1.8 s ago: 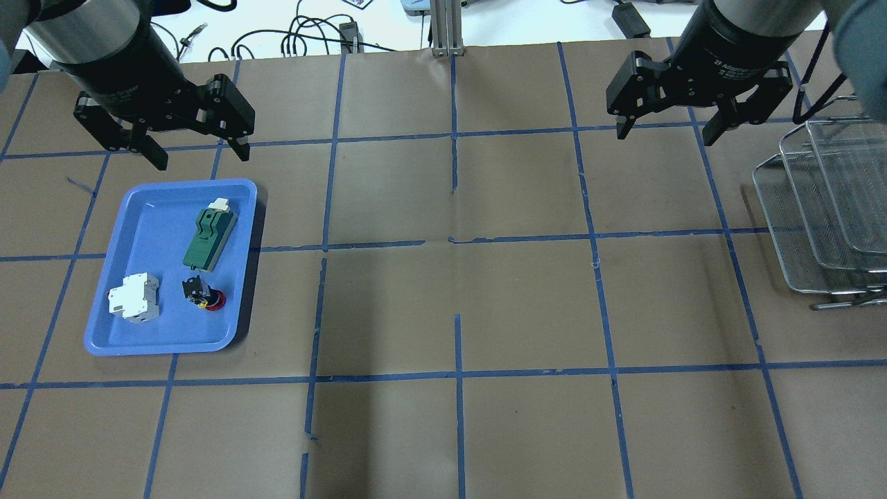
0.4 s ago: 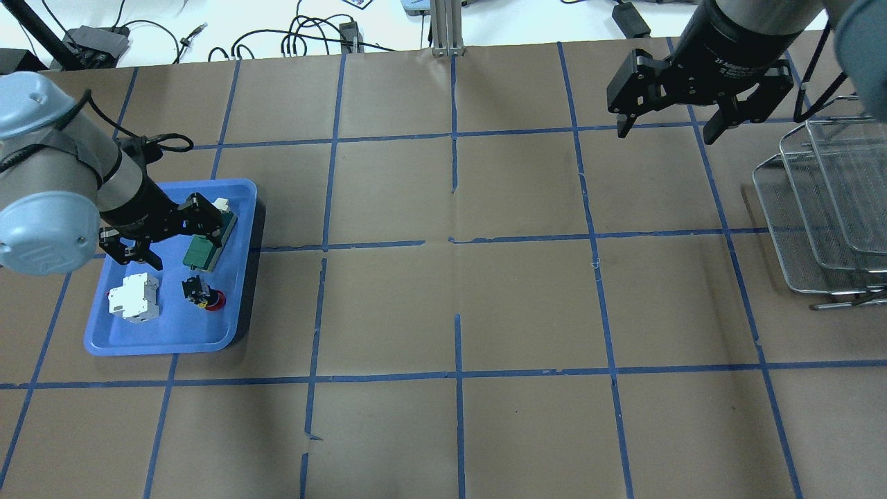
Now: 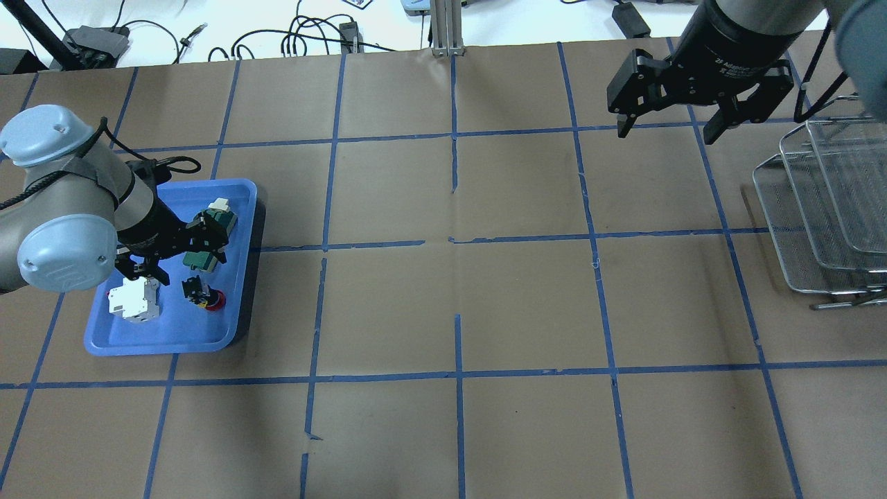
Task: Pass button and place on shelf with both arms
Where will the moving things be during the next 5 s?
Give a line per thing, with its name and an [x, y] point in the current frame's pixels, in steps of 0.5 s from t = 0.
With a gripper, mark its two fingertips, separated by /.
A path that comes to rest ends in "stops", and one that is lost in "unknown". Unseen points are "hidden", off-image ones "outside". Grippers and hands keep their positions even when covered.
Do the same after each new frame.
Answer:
red push button with black body: [204, 294] [204, 294] [204, 294] [203, 280] [240, 251] [349, 211] [470, 172] [527, 136] [532, 144] stops
robot's left gripper: [170, 280]/[221, 260] [169, 289]/[217, 270] [179, 296]/[218, 281] [188, 288]/[206, 282] [227, 246]/[243, 235] [363, 221]/[378, 208] [469, 164]/[479, 145] [510, 152]/[514, 132] [515, 164]/[518, 145] stops
robot's right gripper: [625, 132]/[704, 138] [624, 132]/[703, 138] [625, 133]/[704, 139] [626, 130]/[706, 136] [632, 123]/[712, 119] [686, 95]/[767, 89] [778, 95]/[848, 100] [726, 120]/[764, 158] [683, 82]/[692, 146] [620, 117]/[628, 181] [573, 120]/[583, 186]

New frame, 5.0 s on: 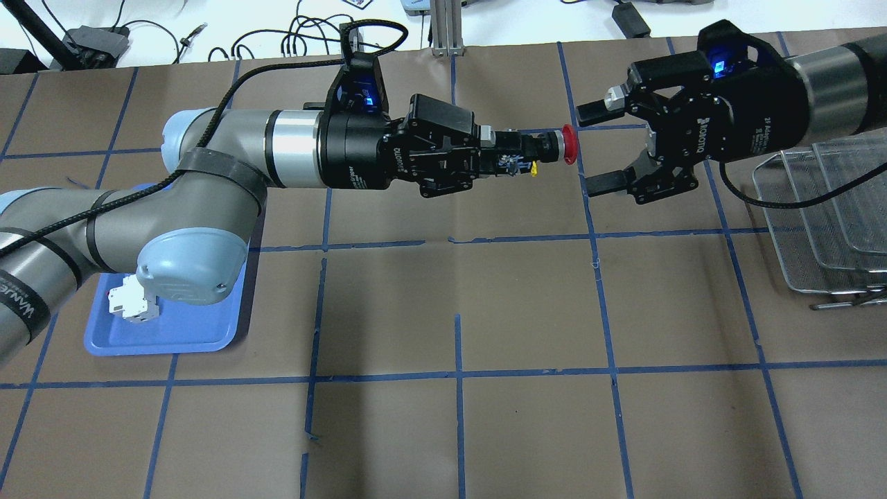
red push button with black body: [538, 148] [538, 148] [539, 148] [540, 148] [542, 148] [555, 145] [567, 142] [646, 140] [823, 139] [880, 142] [881, 160]
robot's left gripper: [519, 163]/[523, 145] [520, 163]/[524, 144] [522, 163]/[525, 145] [522, 163]/[526, 145] [522, 164]/[526, 145] [519, 166]/[524, 138] [501, 167]/[510, 110] [420, 155]/[444, 102] [321, 181]/[364, 144] [198, 171]/[266, 149] [183, 161]/[259, 149]
robot's right gripper: [575, 120]/[585, 186] [543, 112]/[554, 176] [551, 114]/[563, 173] [542, 132]/[552, 177] [541, 141]/[546, 167] [542, 139]/[547, 164] [548, 135]/[553, 160] [686, 141]/[694, 154] [840, 139]/[857, 138] outside outside

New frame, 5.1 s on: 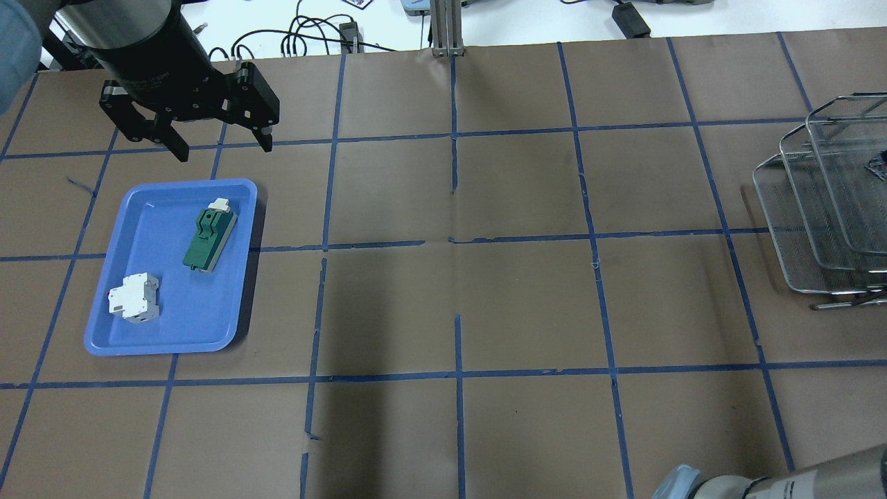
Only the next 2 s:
robot's left gripper: [190, 156]/[266, 147] [198, 145]/[272, 140] stops
robot's right gripper: outside outside [848, 130]/outside [676, 136]/[748, 122] [624, 148]/[703, 138]

